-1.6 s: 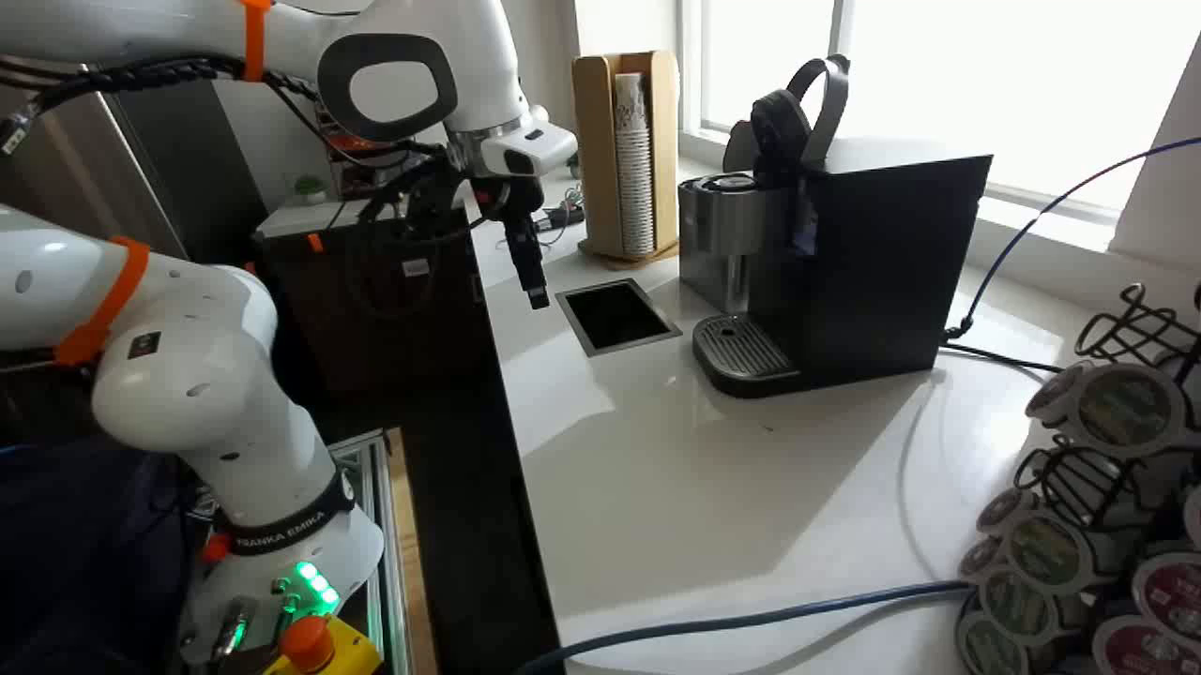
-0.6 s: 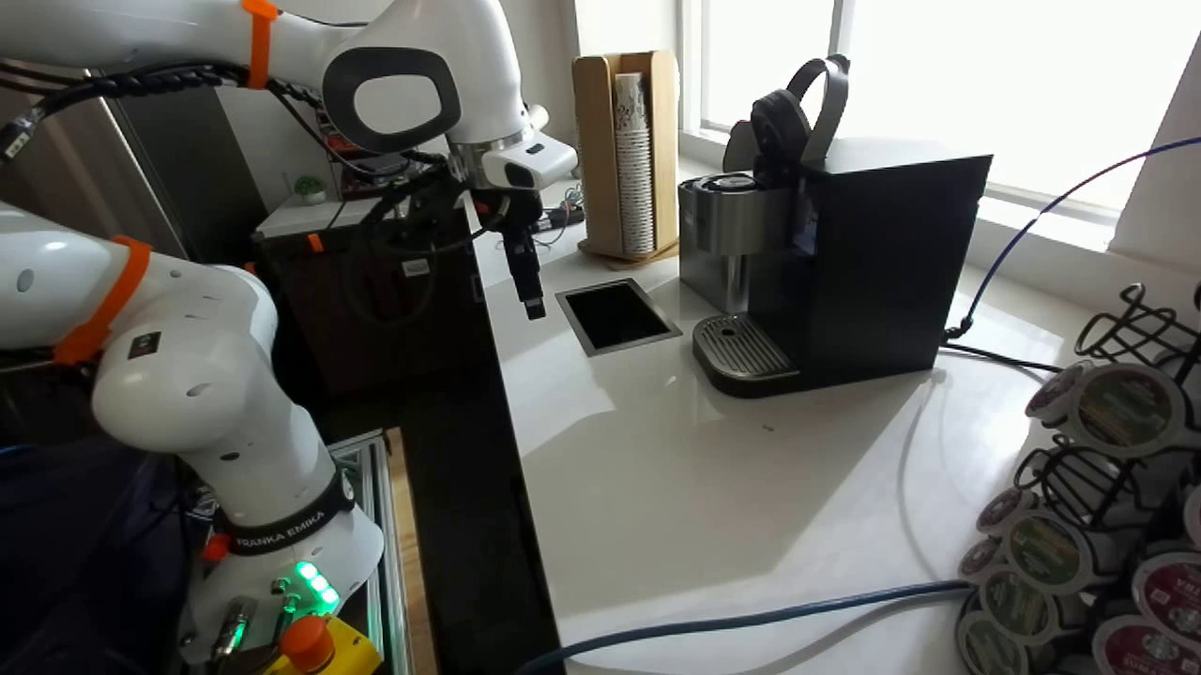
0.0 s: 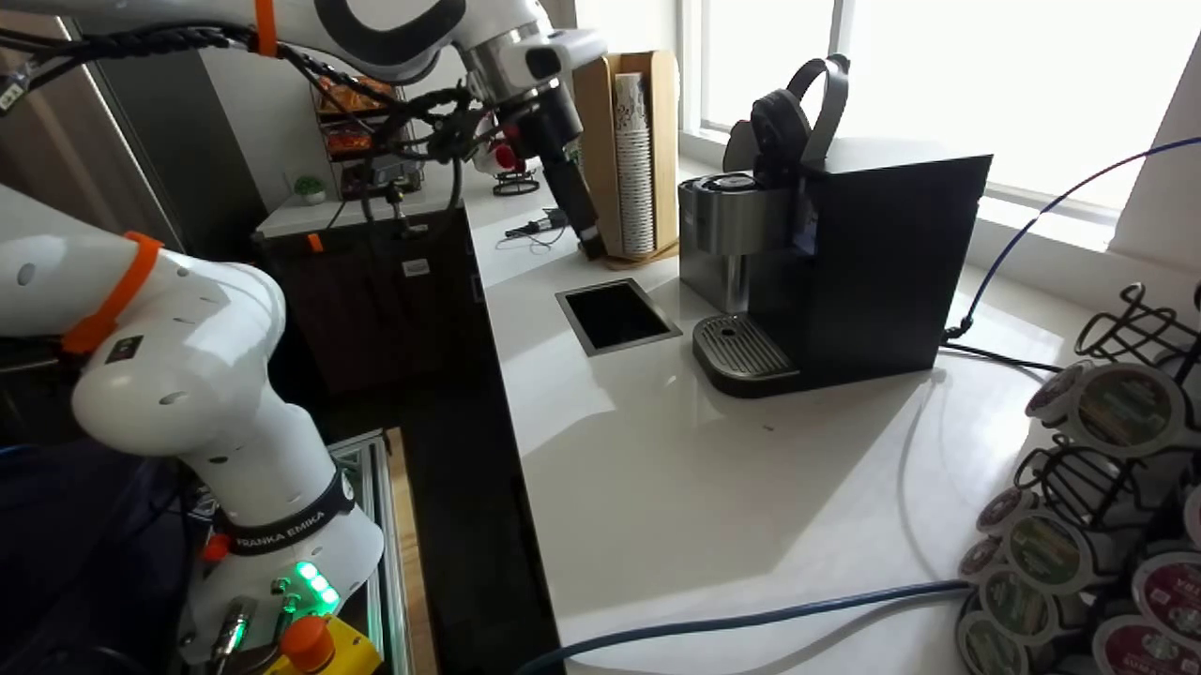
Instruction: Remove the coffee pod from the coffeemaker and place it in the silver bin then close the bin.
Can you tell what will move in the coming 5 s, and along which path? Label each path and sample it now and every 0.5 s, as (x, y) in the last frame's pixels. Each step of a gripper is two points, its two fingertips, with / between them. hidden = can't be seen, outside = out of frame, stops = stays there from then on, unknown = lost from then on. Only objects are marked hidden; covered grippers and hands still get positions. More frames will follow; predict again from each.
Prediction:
gripper: (600, 257)/(588, 236) (720, 120)/(698, 109) (744, 98)/(723, 86) (743, 97)/(722, 86) (729, 102)/(709, 85) (725, 129)/(708, 105) (736, 145)/(715, 123) (742, 159)/(728, 145) (729, 173)/(718, 160) (732, 180)/(721, 168) (741, 180)/(726, 168)

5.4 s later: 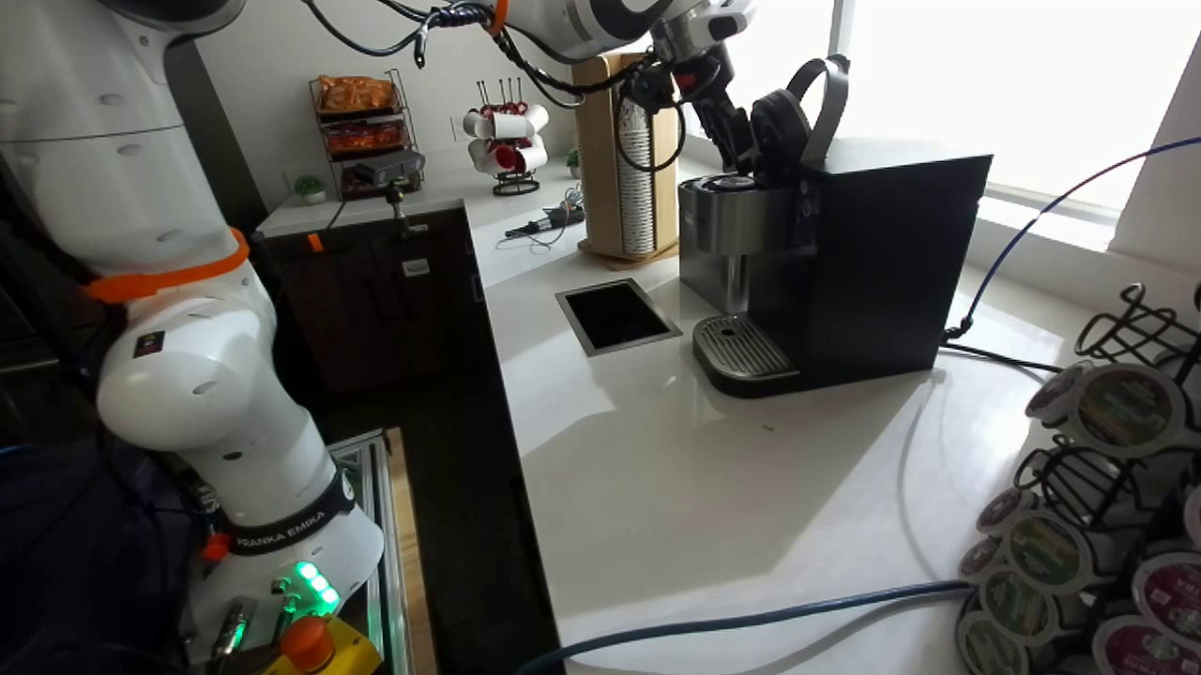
gripper: (748, 173)/(734, 164) (741, 176)/(728, 168) (736, 180)/(725, 174) (733, 179)/(729, 177) (731, 176)/(730, 176) (737, 156)/(737, 156) (737, 158)/(730, 154) (729, 170)/(712, 157) (723, 184)/(710, 170) (741, 181)/(725, 169) (762, 172)/(743, 161)

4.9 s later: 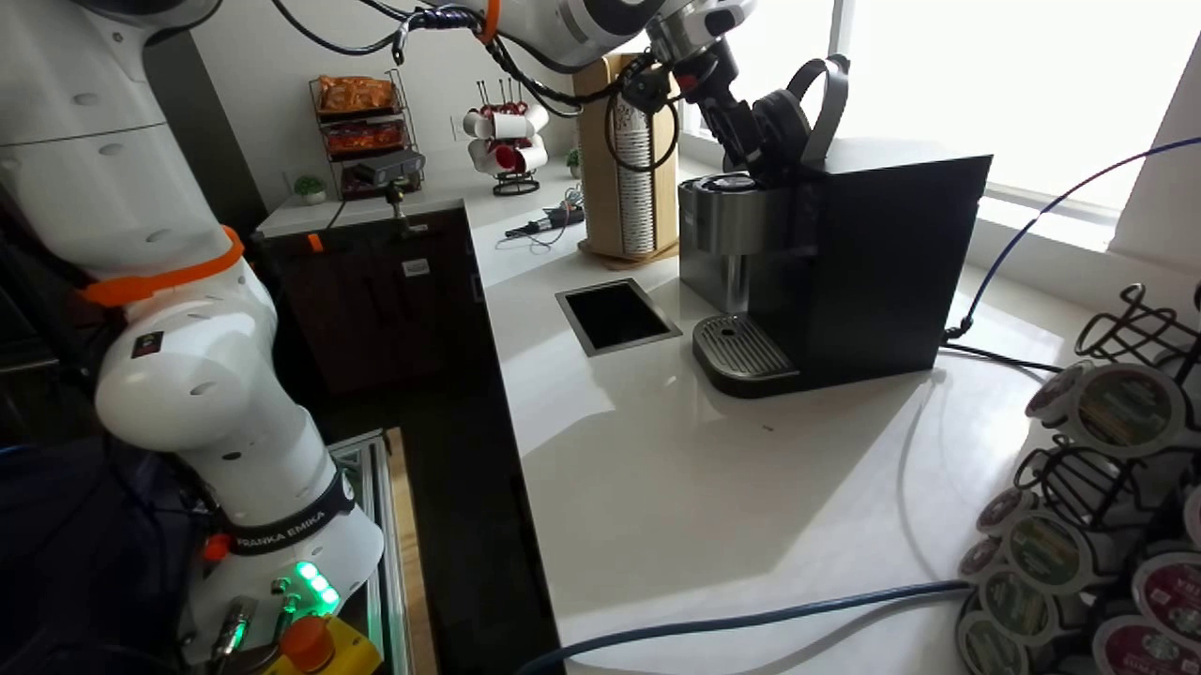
coffee pod: (734, 189) (734, 189) (734, 189) (734, 189) (734, 189) (734, 189) (734, 189) (734, 189) (735, 184) (738, 123) (733, 34)
gripper: (760, 173)/(742, 163) (755, 167)/(737, 155) (747, 171)/(730, 158) (742, 186)/(727, 173) (743, 187)/(728, 175) (745, 185)/(730, 175) (745, 183)/(731, 176) (744, 183)/(732, 178) (744, 182)/(732, 177) (752, 106)/(739, 103) (738, 5)/(722, 2)

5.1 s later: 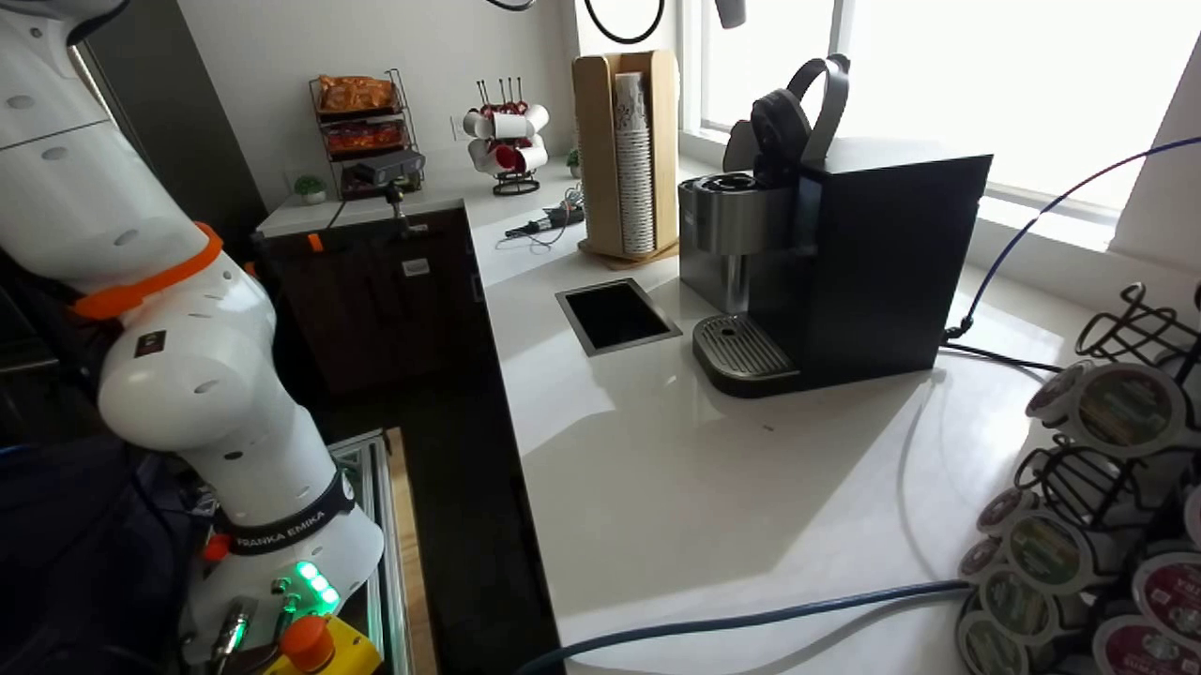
coffee pod: (730, 9) (733, 3) (726, 26) (711, 65) (701, 105) (716, 141) (722, 159) (726, 165) hidden hidden hidden
gripper: outside outside (740, 11)/(720, 5) (710, 76)/(692, 66) (715, 102)/(697, 94) (723, 146)/(706, 138) (732, 156)/(715, 150) (740, 162)/(722, 156) (752, 136)/(721, 129) (754, 80)/(720, 76) (789, 79)/(747, 77)

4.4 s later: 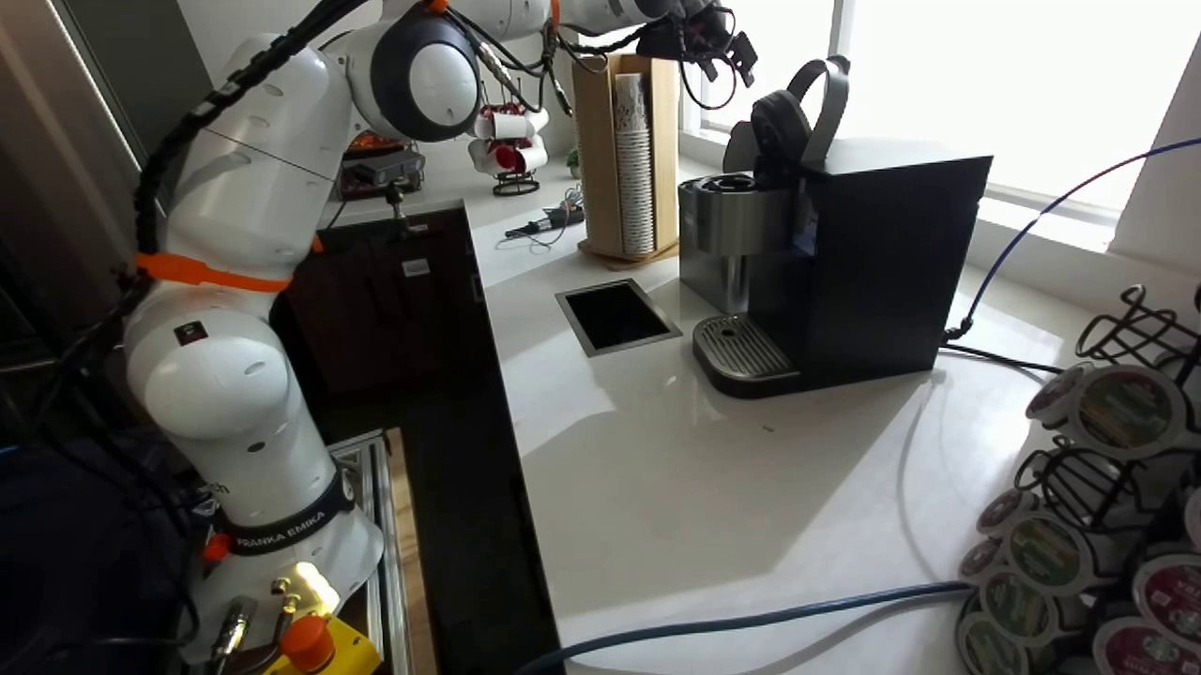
gripper: (751, 84)/(718, 80) (783, 79)/(743, 76) (782, 94)/(738, 95) (756, 101)/(711, 107) (777, 103)/(727, 116) (789, 107)/(736, 122) (790, 94)/(741, 119) (790, 94)/(743, 120) (806, 98)/(765, 130) (794, 92)/(761, 127) (775, 103)/(740, 133)

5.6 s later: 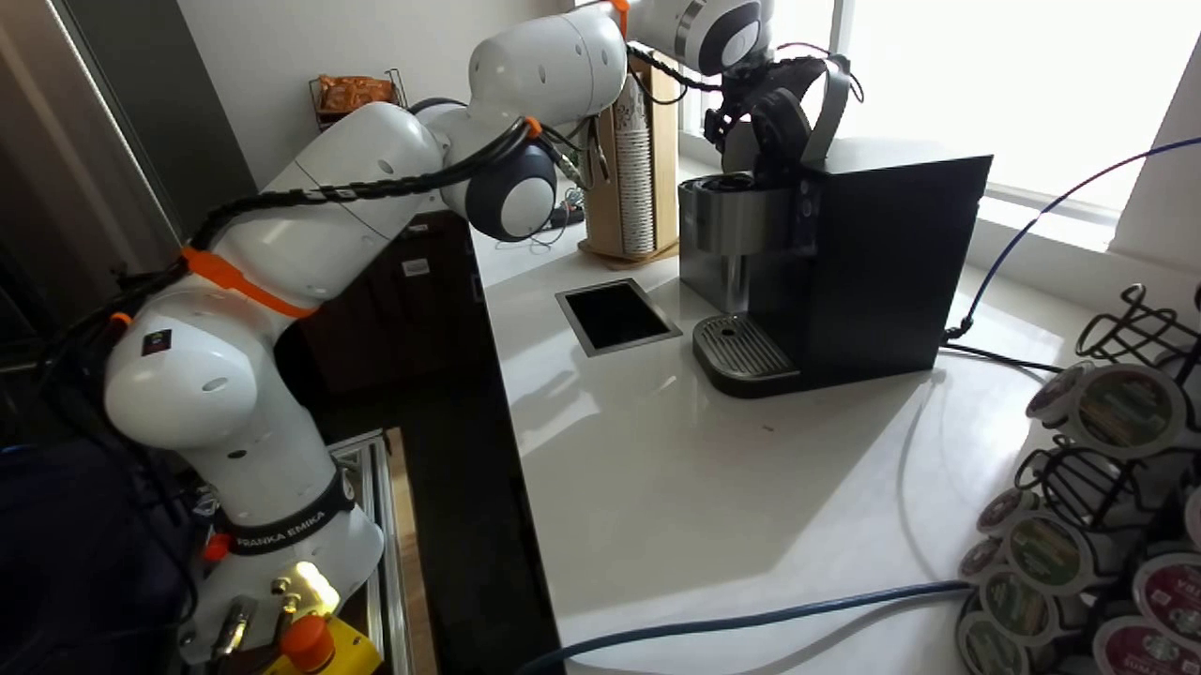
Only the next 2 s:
gripper: (758, 129)/(722, 152) (722, 124)/(689, 143) (707, 116)/(674, 134) (703, 47)/(661, 68) (596, 8)/(550, 26)

